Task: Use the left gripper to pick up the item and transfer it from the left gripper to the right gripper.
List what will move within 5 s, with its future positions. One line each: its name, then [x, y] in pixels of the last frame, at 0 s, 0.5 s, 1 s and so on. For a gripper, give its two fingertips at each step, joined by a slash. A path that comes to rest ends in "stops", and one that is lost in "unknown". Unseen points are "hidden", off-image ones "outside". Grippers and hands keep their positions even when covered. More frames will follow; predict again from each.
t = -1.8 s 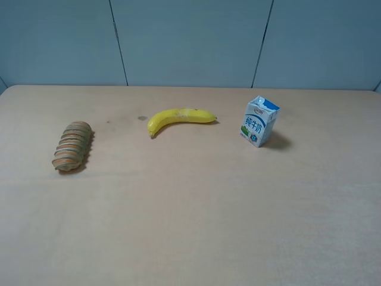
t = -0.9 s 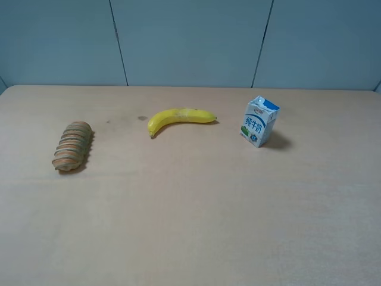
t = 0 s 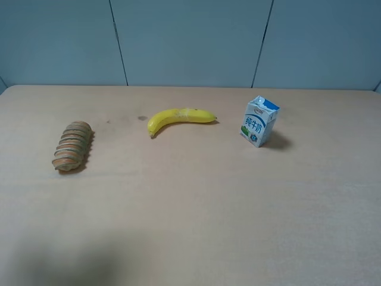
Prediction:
striped bread roll: [72, 146] [72, 146] [72, 146] [72, 146] [72, 146] [72, 146] [69, 136] [65, 124] [51, 115] [59, 115] [108, 118]
left gripper: outside [42, 154]/[0, 155] [75, 157]/[24, 158] [84, 157]/[37, 158] [90, 158]/[48, 159] [87, 160]/[51, 161] [78, 151]/[50, 151] [66, 140]/[47, 137] [49, 132]/[28, 128] [52, 133]/[31, 126] [95, 137]/[78, 127]

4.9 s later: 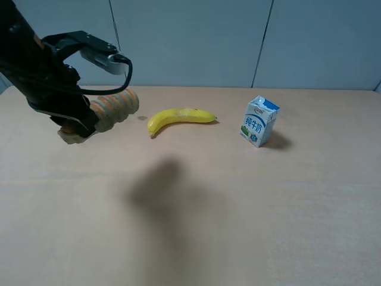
striped bread roll: [99, 116] [138, 126] [176, 136] [181, 128] [185, 123] [206, 126] [233, 126] [252, 121] [255, 119] [258, 117] [260, 119]
left gripper: [86, 136]/[68, 126] [123, 142]/[110, 130] [161, 149]/[152, 133] [166, 142]/[156, 127] [170, 138]/[160, 123] [188, 142]/[178, 125] [215, 143]/[203, 126] [232, 141]/[218, 122] [237, 148]/[215, 122] [242, 156]/[212, 122] [217, 160]/[183, 118]
right gripper: outside outside outside [367, 133]/[380, 152] [289, 126]/[321, 137] [264, 112]/[285, 127] [261, 109]/[281, 123] [262, 109]/[277, 121] [264, 109]/[276, 119] [266, 109]/[276, 117] [267, 111]/[275, 118]

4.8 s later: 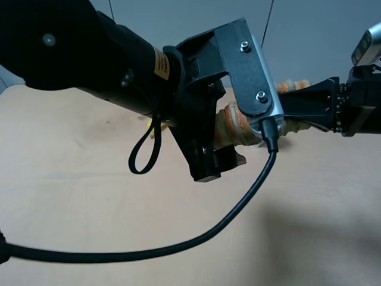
striped bread roll: [260, 116] [261, 123] [263, 131] [264, 135] [267, 139] [269, 141] [272, 143] [275, 144] [282, 139] [294, 134] [291, 153]
left gripper: [245, 160]/[210, 122] [177, 159]/[142, 112] [109, 159]/[75, 102] [14, 206]/[3, 144] outside outside outside outside outside outside outside
right gripper: [267, 108]/[275, 116] [267, 115]/[275, 121] [268, 122]/[275, 127] [268, 126]/[275, 130] [270, 130]/[277, 134] [272, 132]/[279, 136] [274, 134]/[281, 138] [278, 134]/[285, 139] [284, 129]/[292, 134] [294, 122]/[303, 127] [289, 140]/[302, 143]

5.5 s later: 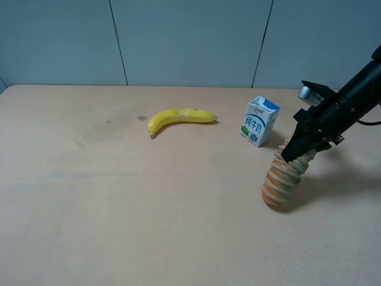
right gripper: [285, 158]/[301, 159] [283, 154]/[306, 157] [281, 150]/[312, 154] [299, 120]/[337, 125] [335, 86]/[375, 94] outside outside outside outside outside outside

